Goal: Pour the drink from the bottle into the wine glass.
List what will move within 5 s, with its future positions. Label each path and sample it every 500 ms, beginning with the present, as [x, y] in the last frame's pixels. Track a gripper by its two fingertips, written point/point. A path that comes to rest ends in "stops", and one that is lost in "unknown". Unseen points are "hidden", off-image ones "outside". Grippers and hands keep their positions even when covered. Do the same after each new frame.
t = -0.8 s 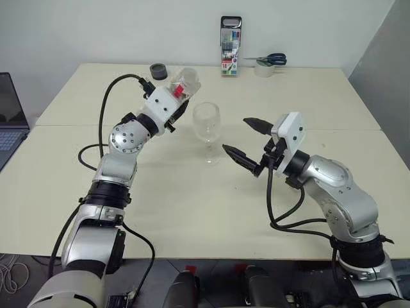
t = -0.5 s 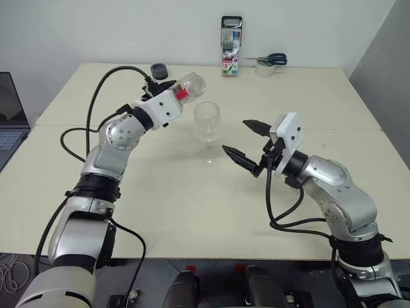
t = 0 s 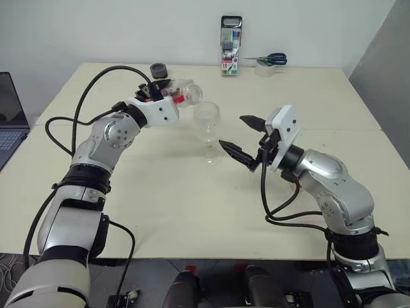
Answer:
clear plastic bottle with red label: [168, 93] [168, 89] [168, 86] [168, 82] [167, 78] [167, 75] [168, 74] [167, 73] [166, 77] [168, 86] [145, 116]
left gripper: [171, 80]/[169, 105] [171, 75]/[167, 101] [171, 70]/[165, 98] [171, 66]/[163, 94] [170, 62]/[162, 91] [169, 57]/[161, 87] [170, 56]/[162, 86] [170, 55]/[162, 86] [169, 59]/[161, 88] [170, 72]/[172, 96] [135, 117]/[156, 122]
right gripper: [218, 141]/[240, 117] [214, 144]/[234, 120] [221, 143]/[237, 119] [224, 142]/[238, 118] [223, 142]/[238, 118] [222, 142]/[236, 117] [220, 143]/[234, 117] [220, 144]/[233, 119] [217, 145]/[232, 120] [211, 149]/[226, 122] [201, 164]/[215, 135]

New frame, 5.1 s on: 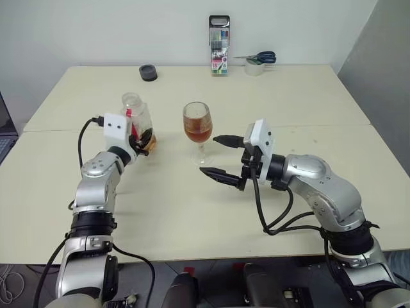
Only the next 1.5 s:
clear plastic bottle with red label: [139, 123] [133, 131] [132, 135] [135, 136]
left gripper: [126, 128]/[152, 128] [122, 141]/[154, 141] [115, 155]/[150, 154] [111, 164]/[147, 163]
right gripper: [199, 168]/[213, 139] [196, 172]/[210, 142] [206, 170]/[223, 148] [224, 162]/[246, 150]

